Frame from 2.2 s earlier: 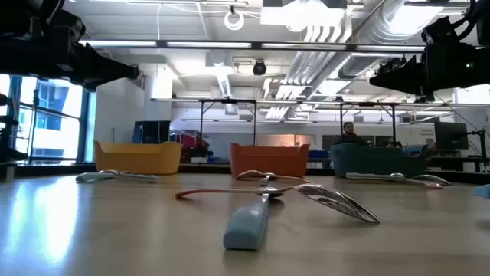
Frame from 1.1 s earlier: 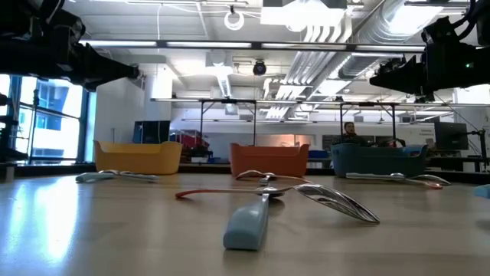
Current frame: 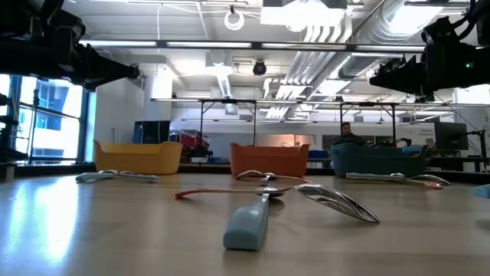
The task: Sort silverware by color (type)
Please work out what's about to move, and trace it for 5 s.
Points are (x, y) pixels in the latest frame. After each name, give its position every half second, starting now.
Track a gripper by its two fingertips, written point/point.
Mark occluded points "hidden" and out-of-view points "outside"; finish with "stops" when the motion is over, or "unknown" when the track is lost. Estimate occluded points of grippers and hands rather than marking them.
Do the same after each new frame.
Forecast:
gray-handled spoon: (398, 179) (398, 179) (398, 179) (398, 179) (398, 179) (398, 179) (398, 179) (398, 179) (398, 179) (399, 179) (393, 170)
robot's left gripper: (134, 72)/(134, 72) (134, 71)/(134, 71) (133, 71)/(133, 71) (131, 71)/(131, 71) (133, 68)/(133, 68) (134, 66)/(133, 66) stops
robot's right gripper: (371, 81)/(371, 81) (370, 72)/(370, 72) (378, 33)/(378, 33) (377, 42)/(377, 42) (372, 61)/(372, 61) (361, 78)/(361, 78) (350, 90)/(350, 91) (363, 113)/(363, 116) (368, 159)/(365, 156) (371, 182)/(368, 180) (363, 176)/(363, 175)

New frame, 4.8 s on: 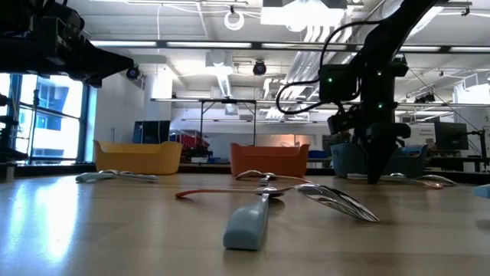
gray-handled spoon: (401, 179) (358, 144) (293, 117) (265, 127) hidden hidden hidden hidden hidden hidden hidden
robot's left gripper: (133, 64)/(133, 63) (132, 69)/(132, 68) (132, 74)/(132, 74) (132, 74)/(132, 74) (132, 74)/(132, 74) (133, 83)/(133, 83) (134, 90)/(134, 90) (133, 96)/(132, 95) (133, 101)/(133, 101) (162, 100)/(162, 100) (198, 141)/(193, 140)
robot's right gripper: (373, 187)/(372, 187) (341, 143)/(340, 143) (263, 111)/(263, 111) (247, 136)/(248, 136) (255, 158)/(255, 158) (257, 148)/(259, 147) (241, 109)/(241, 109) (254, 85)/(254, 85) (270, 77)/(270, 77) (264, 60)/(264, 60) (266, 64)/(266, 64)

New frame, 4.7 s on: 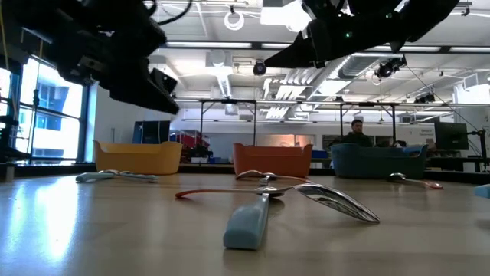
red-handled spoon: (282, 198) (282, 198) (282, 198) (274, 189) (253, 166) (233, 144) (169, 100) (144, 103) (143, 124) (147, 144) hidden
yellow bin: (138, 158) (138, 158) (138, 158) (138, 158) (138, 158) (138, 158) (138, 158) (138, 158) (138, 158) (146, 158) (152, 159)
robot's left gripper: (178, 113)/(177, 113) (209, 159)/(195, 158) (221, 170)/(198, 167) (245, 197)/(229, 202) (232, 206)/(231, 207) (201, 150)/(200, 150) (156, 101)/(156, 101) (139, 103)/(139, 103) (137, 125)/(137, 125) (144, 147)/(144, 147) (143, 157)/(142, 158)
robot's right gripper: (265, 63)/(265, 63) (266, 65)/(266, 65) (266, 67)/(266, 67) (266, 65)/(266, 65) (266, 67)/(266, 67) (266, 67)/(266, 67) (266, 65)/(266, 65) (267, 69)/(267, 69) (269, 78)/(269, 78) stops

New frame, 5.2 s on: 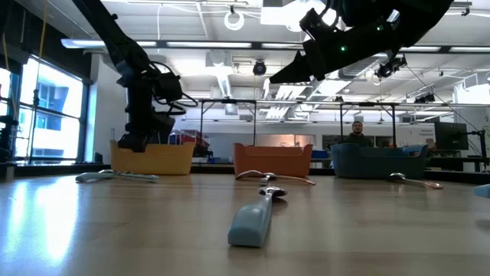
robot's left gripper: (141, 154)/(139, 157) (144, 140)/(143, 143) (132, 148)/(132, 148) (123, 155)/(122, 155) (126, 147)/(126, 147) (154, 122)/(154, 122) (179, 123)/(179, 123) (177, 120)/(177, 120) stops
robot's right gripper: (270, 80)/(270, 80) (270, 80)/(270, 80) (271, 82)/(271, 82) (271, 82)/(271, 82) (272, 86)/(272, 86) (275, 92)/(275, 92) (285, 97)/(285, 97) (375, 100)/(367, 107) outside/(482, 146) outside outside

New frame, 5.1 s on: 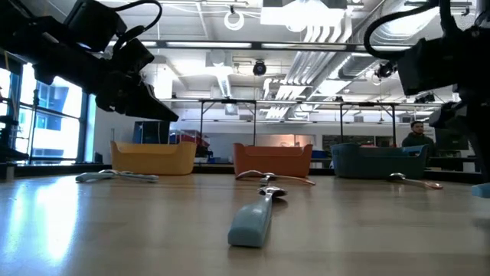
blue-handled utensil: (482, 191) (478, 184) (437, 115) (369, 114) (365, 118) (372, 138) (381, 147) hidden hidden hidden hidden
robot's left gripper: (178, 119)/(178, 119) (177, 120)/(177, 120) (177, 121)/(177, 121) (176, 121)/(176, 121) (177, 120)/(177, 120) (176, 122)/(176, 122) (176, 122)/(176, 122) (174, 126)/(174, 126) (170, 132)/(170, 132) (133, 137)/(133, 137) (71, 144)/(71, 144)
robot's right gripper: outside outside (407, 99)/(402, 100) (340, 120)/(339, 119) (344, 121)/(344, 121) (350, 140)/(350, 139) (359, 153)/(359, 153) (355, 157)/(355, 156) (353, 151)/(354, 149) (325, 94)/(325, 94) (293, 72)/(293, 72)

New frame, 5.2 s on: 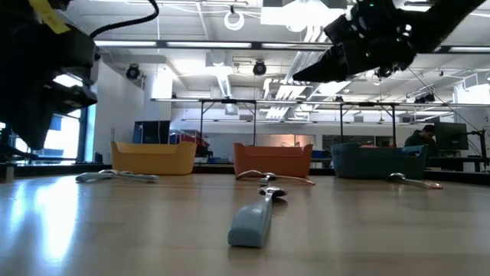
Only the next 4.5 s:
gray-handled utensil: hidden hidden hidden hidden hidden hidden hidden hidden (37, 48) (133, 47)
robot's left gripper: (35, 147)/(34, 147) outside outside outside outside outside outside outside outside (161, 60)/(160, 60)
robot's right gripper: (293, 77)/(293, 77) (296, 70)/(296, 70) (295, 70)/(295, 70) (295, 71)/(295, 71) (296, 74)/(296, 74) (296, 76)/(296, 76) (296, 81)/(296, 81) (296, 81)/(296, 81) (297, 82)/(297, 82) (306, 85)/(306, 85)

